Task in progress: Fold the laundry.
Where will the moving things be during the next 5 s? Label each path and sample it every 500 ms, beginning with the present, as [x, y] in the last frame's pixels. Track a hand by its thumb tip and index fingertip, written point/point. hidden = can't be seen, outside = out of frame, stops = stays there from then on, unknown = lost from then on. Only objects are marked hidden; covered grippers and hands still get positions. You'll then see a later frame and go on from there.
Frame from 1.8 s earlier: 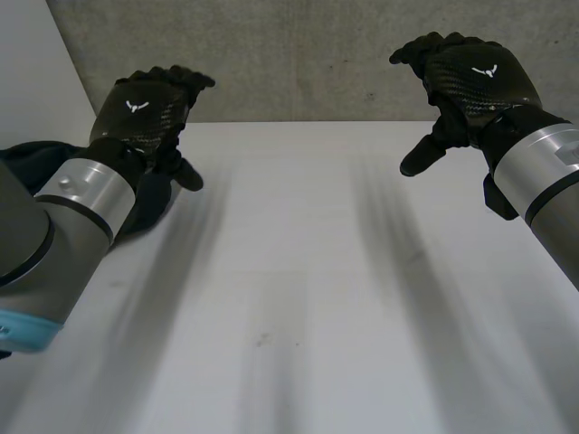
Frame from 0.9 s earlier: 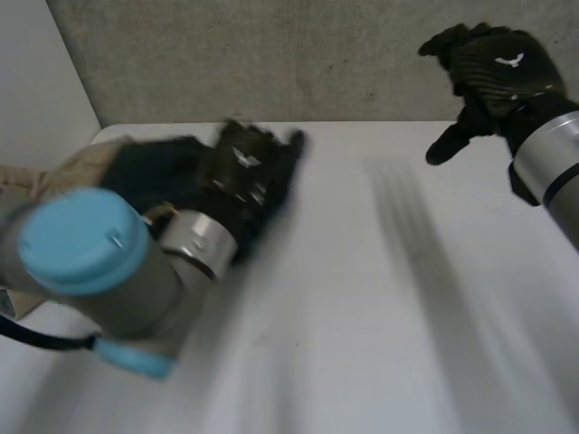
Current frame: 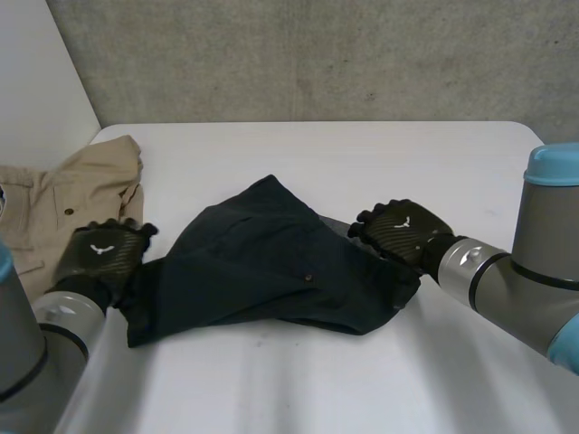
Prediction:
dark green shorts: [271, 267] [271, 260] [271, 253] [261, 257] [248, 264] [241, 272] [258, 286] [312, 321] [313, 319] stops
left robot hand: [134, 306]/[153, 230] [141, 273]/[155, 220] [149, 240]/[157, 210] [142, 240]/[154, 208] [133, 248]/[149, 208] [128, 255]/[144, 217] [141, 257]/[150, 234] [180, 251]/[190, 226] [191, 234]/[201, 210] [201, 218]/[213, 194] [209, 205]/[221, 181]
right robot hand: [398, 303]/[351, 232] [351, 244]/[319, 195] [304, 185]/[287, 157] [325, 211]/[302, 173] [363, 258]/[328, 203] [387, 285]/[352, 232] [404, 296]/[373, 256] [457, 345]/[392, 260] [432, 309]/[375, 233] [406, 273]/[359, 205] [385, 245]/[345, 185]

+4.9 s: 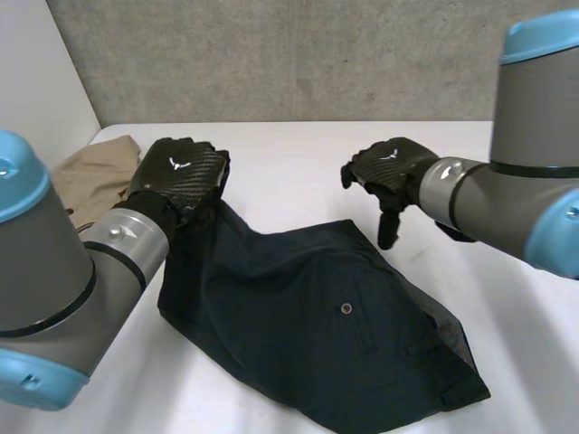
dark green shorts: [315, 316] [315, 315] [315, 314] [313, 309] [312, 297] [341, 290] [345, 259] [342, 222] [333, 217] [332, 220] [331, 223]
left robot hand: [210, 204]/[223, 181] [203, 206]/[216, 179] [196, 207]/[210, 178] [190, 206]/[207, 171] [187, 199]/[205, 165] [217, 197]/[229, 171] [225, 221]/[236, 194] [226, 250]/[238, 222] [229, 246]/[241, 215] stops
right robot hand: [385, 244]/[346, 184] [385, 247]/[344, 190] [385, 250]/[342, 196] [360, 246]/[319, 208] [338, 210]/[313, 187] [390, 200]/[374, 178] [408, 220]/[388, 195] [413, 244]/[387, 217] [405, 208]/[383, 149] [412, 244]/[396, 186] [419, 279]/[409, 223]

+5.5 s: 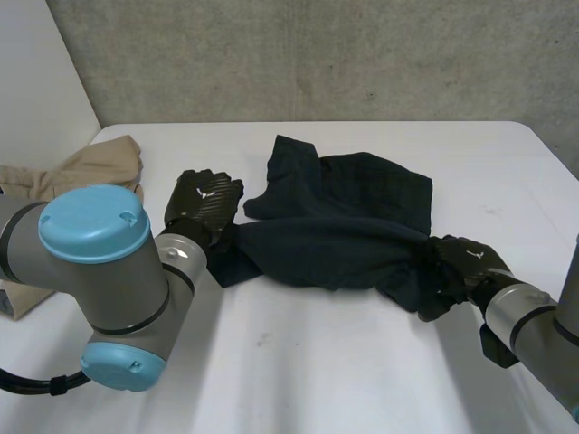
dark green shorts: [330, 226] [327, 221] [319, 212] [319, 224] [312, 127] [308, 136] [312, 222] [313, 221] [320, 226] [334, 250] [348, 271]
left robot hand: [225, 241]/[237, 211] [223, 241]/[235, 211] [201, 208]/[215, 176] [200, 170]/[213, 141] outside outside [221, 308]/[244, 269] [222, 269]/[246, 225] [224, 256]/[246, 219] [214, 319]/[234, 282] [220, 326]/[242, 288]
right robot hand: [425, 315]/[422, 259] [414, 283]/[405, 243] [442, 219]/[426, 188] [461, 177]/[441, 150] outside outside [426, 299]/[400, 255] [426, 301]/[403, 246] [427, 300]/[407, 257] [450, 313]/[426, 281] [477, 336]/[450, 301]

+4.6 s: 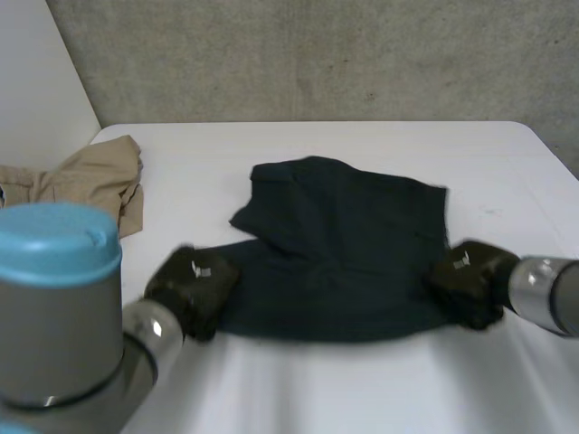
dark green shorts: [337, 255] [350, 275] [365, 244] [364, 228] [362, 229] [362, 231] [377, 237] [382, 248] [378, 251] stops
left robot hand: [212, 332]/[232, 295] [221, 325]/[245, 286] [263, 225]/[278, 197] [283, 174]/[297, 121] [266, 203]/[285, 136] [256, 233]/[282, 161] [257, 240]/[281, 159] [264, 221]/[283, 131] [334, 235]/[357, 162] [334, 269]/[351, 221] [316, 247]/[358, 164]
right robot hand: [455, 316]/[430, 286] [483, 341]/[455, 305] [467, 249]/[449, 223] [458, 189]/[452, 151] [459, 259]/[446, 199] [472, 262]/[462, 224] [412, 246]/[403, 212] [341, 240]/[324, 206] [408, 234]/[385, 178] [423, 257]/[403, 201] [444, 266]/[441, 198]

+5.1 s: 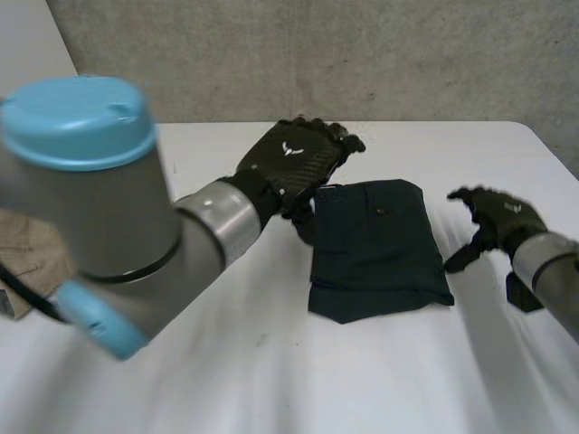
dark green shorts: [378, 251] [378, 251] [367, 239] [363, 225] [406, 189] [515, 174] [536, 189] stops
left robot hand: [312, 240]/[361, 146] [288, 297]/[340, 198] [277, 276]/[319, 178] [279, 282]/[321, 184] [283, 285]/[324, 189] [286, 292]/[327, 199] [267, 286]/[304, 195] [153, 227]/[175, 147] [84, 193]/[96, 139] [109, 176]/[119, 147] [66, 191]/[76, 155]
right robot hand: [450, 267]/[451, 195] [427, 295]/[423, 230] [415, 272]/[413, 208] [405, 240]/[405, 200] [453, 189]/[446, 165] [556, 176]/[553, 150] outside outside [355, 282]/[309, 207] [386, 299]/[344, 222] [400, 291]/[361, 213]

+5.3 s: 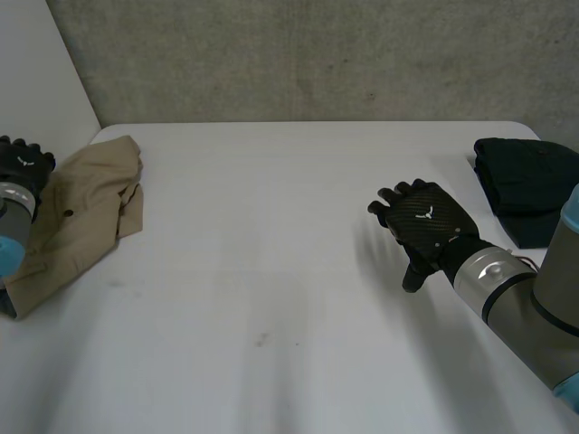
khaki shorts: [60, 219] [61, 216] [200, 239] [310, 262] [319, 269] [319, 268] [337, 242] [340, 244] [338, 254] [335, 250] [333, 233]
left robot hand: [40, 201]/[51, 160] [46, 189]/[54, 165] [234, 238]/[263, 177] [309, 249]/[346, 163] [202, 222]/[228, 153] [188, 228]/[208, 195] [187, 251]/[208, 220] [185, 287]/[205, 250] [181, 323]/[201, 281] [178, 308]/[196, 268] [176, 251]/[194, 222]
right robot hand: [409, 287]/[372, 208] [410, 289]/[373, 210] [448, 257]/[420, 177] [466, 260]/[435, 178] [445, 329]/[403, 250] [447, 340]/[415, 287] [445, 182]/[425, 149] [436, 215]/[415, 170] [428, 301]/[402, 238] [430, 315]/[405, 256] [441, 259]/[422, 222]

